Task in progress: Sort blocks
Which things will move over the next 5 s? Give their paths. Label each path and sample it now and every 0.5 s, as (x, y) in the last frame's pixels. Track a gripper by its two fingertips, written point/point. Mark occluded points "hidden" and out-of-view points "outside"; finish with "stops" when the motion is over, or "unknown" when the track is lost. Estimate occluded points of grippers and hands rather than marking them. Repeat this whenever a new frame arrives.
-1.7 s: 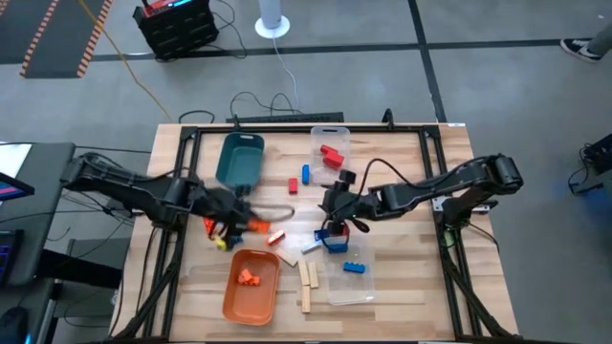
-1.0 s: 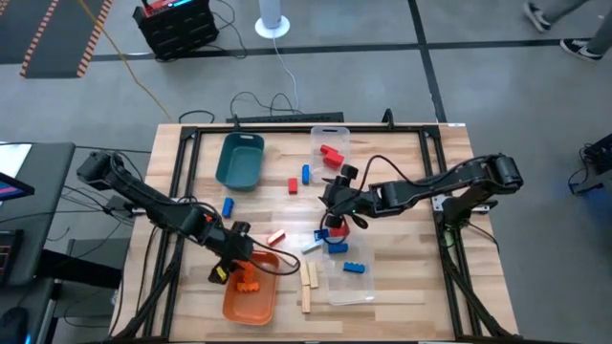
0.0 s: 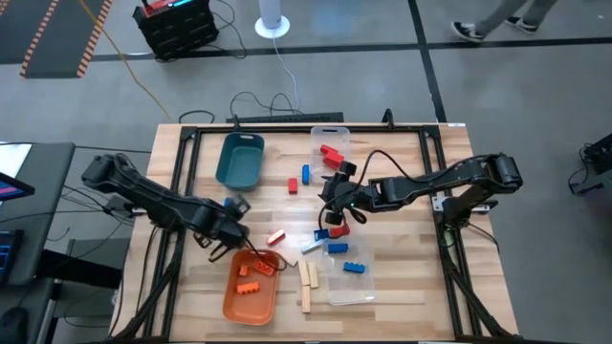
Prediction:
long blue brick: (228, 206) hidden hidden hidden hidden hidden (281, 219) (289, 216) (302, 212) (308, 211) (312, 209)
robot's left gripper: (236, 215)/(226, 224) (234, 210)/(223, 216) (230, 210)/(218, 216) (230, 209)/(219, 213) (231, 206)/(222, 208) (236, 207)/(231, 209) (274, 221)/(271, 225) (297, 209)/(296, 215) (308, 208)/(307, 215) (313, 208)/(312, 215) (313, 202)/(312, 214)
robot's right gripper: (318, 194)/(323, 180) (318, 197)/(322, 183) (318, 198)/(322, 184) (317, 198)/(321, 184) (316, 199)/(320, 185) (316, 199)/(320, 185) (328, 203)/(332, 189) (312, 214)/(315, 198) (304, 217)/(307, 199) (303, 211)/(305, 199) (304, 207)/(304, 204)

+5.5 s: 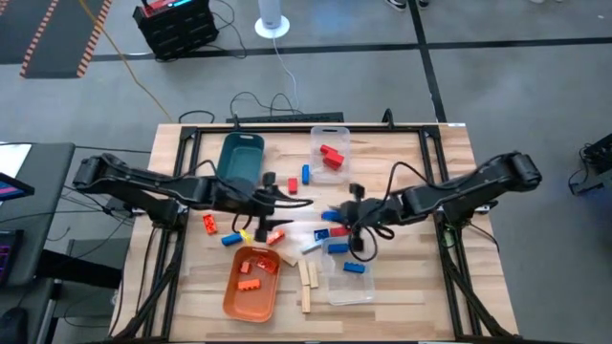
long blue brick: (332, 216) (342, 251) stops
long blue brick: (338, 247) (339, 273) stops
long blue brick: (354, 268) (356, 283) (357, 289) stops
clear plastic bin: (349, 270) (351, 294) stops
red brick: (338, 230) (338, 230) (337, 228) (337, 228) (336, 227) (336, 225) (331, 197) (329, 152) (336, 149) stops
robot's left gripper: (296, 203)/(293, 221) (269, 207)/(268, 223) (265, 196)/(266, 213) stops
robot's right gripper: (330, 221)/(330, 218) (348, 262)/(348, 255) (346, 246)/(347, 237) (338, 228)/(339, 216) (333, 230)/(331, 221) (332, 226)/(331, 223) (326, 200)/(326, 200) (335, 138)/(335, 138) (337, 143)/(342, 137) (332, 216)/(331, 205) (337, 240)/(340, 229)

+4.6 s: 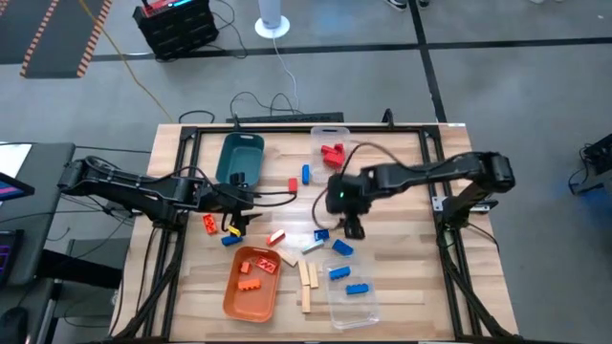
long blue brick: (231, 239) (231, 239) (231, 239) (231, 239) (231, 239) (231, 239) (232, 239) (232, 238) (232, 238) (234, 218) (260, 199)
robot's left gripper: (262, 198)/(262, 214) (264, 196)/(264, 212) (264, 196)/(264, 212) (261, 192)/(262, 208) (244, 192)/(247, 207) (229, 225)/(231, 239) (221, 230)/(225, 243) (227, 234)/(230, 248) (232, 236)/(234, 244) (235, 217)/(236, 222) (263, 197)/(264, 203)
robot's right gripper: (335, 227)/(333, 215) (337, 240)/(340, 230) (316, 238)/(314, 226) (292, 204)/(290, 191) (294, 197)/(294, 185) (310, 206)/(311, 194) (315, 200)/(318, 188) (319, 201)/(321, 189) (318, 200)/(321, 188) (312, 209)/(313, 196) (287, 206)/(288, 189)

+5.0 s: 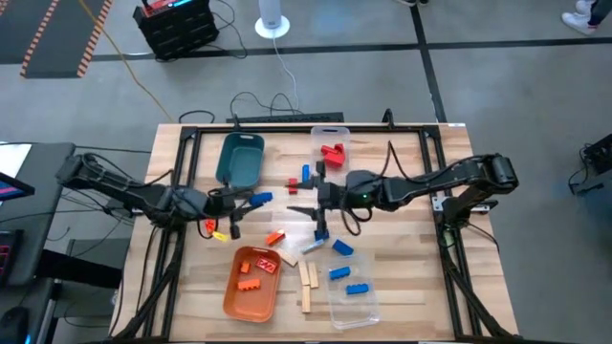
long blue brick: (260, 199) (276, 198) (292, 199) (303, 197) (313, 207) (324, 244) (336, 281) (343, 303) stops
robot's left gripper: (263, 197)/(264, 203) (281, 196)/(282, 203) (299, 197)/(299, 204) (304, 197)/(304, 204) (287, 184)/(289, 201) (269, 192)/(270, 208) stops
robot's right gripper: (287, 206)/(288, 189) (286, 207)/(286, 187) (286, 207)/(286, 187) (286, 202)/(286, 195) (304, 199)/(304, 192) (327, 274)/(326, 268) (333, 286)/(334, 275) (330, 241)/(331, 228) (324, 240)/(323, 228) (326, 242)/(324, 230) (324, 237)/(323, 230)

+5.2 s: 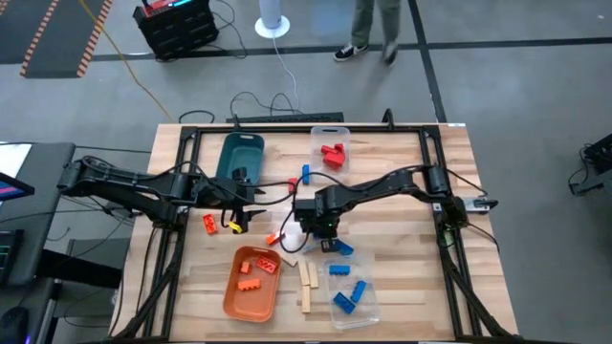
short blue brick: hidden hidden (337, 257) (342, 276) (346, 285) stops
robot's left gripper: (266, 194)/(266, 209) (264, 194)/(264, 210) (263, 195)/(263, 210) (263, 199)/(263, 215) (262, 197)/(262, 212) (243, 186)/(246, 201) (240, 186)/(243, 200) (240, 186)/(243, 200) (248, 190)/(250, 206) (259, 193)/(260, 209) (264, 194)/(263, 211)
robot's right gripper: (324, 236)/(323, 231) (331, 232)/(330, 226) (347, 274)/(346, 267) (343, 271)/(344, 258) (309, 253)/(308, 240) (307, 257)/(306, 244) (308, 250)/(306, 241) (311, 244)/(311, 243) (296, 234)/(296, 233) (258, 216)/(258, 216) (246, 209)/(246, 208)

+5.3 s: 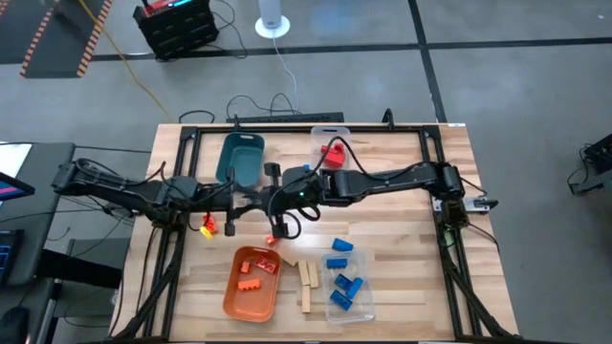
grey-blue wooden block: (244, 199) (249, 182) (248, 168) (244, 174) stops
robot's left gripper: (263, 195)/(263, 204) (262, 186)/(263, 189) (253, 167)/(255, 170) (246, 167)/(249, 172) (246, 163)/(249, 173) (238, 163)/(241, 174) (234, 166)/(237, 176) (232, 167)/(235, 178) (230, 167)/(233, 178) (229, 170)/(232, 182) (246, 184)/(245, 196)
robot's right gripper: (247, 206)/(246, 203) (285, 203)/(285, 189) (316, 230)/(316, 220) (323, 230)/(323, 220) (308, 237)/(309, 227) (296, 265)/(297, 252) (288, 270)/(293, 255) (288, 267)/(293, 252) (292, 261)/(293, 255) (305, 238)/(305, 235) (285, 211)/(285, 207)

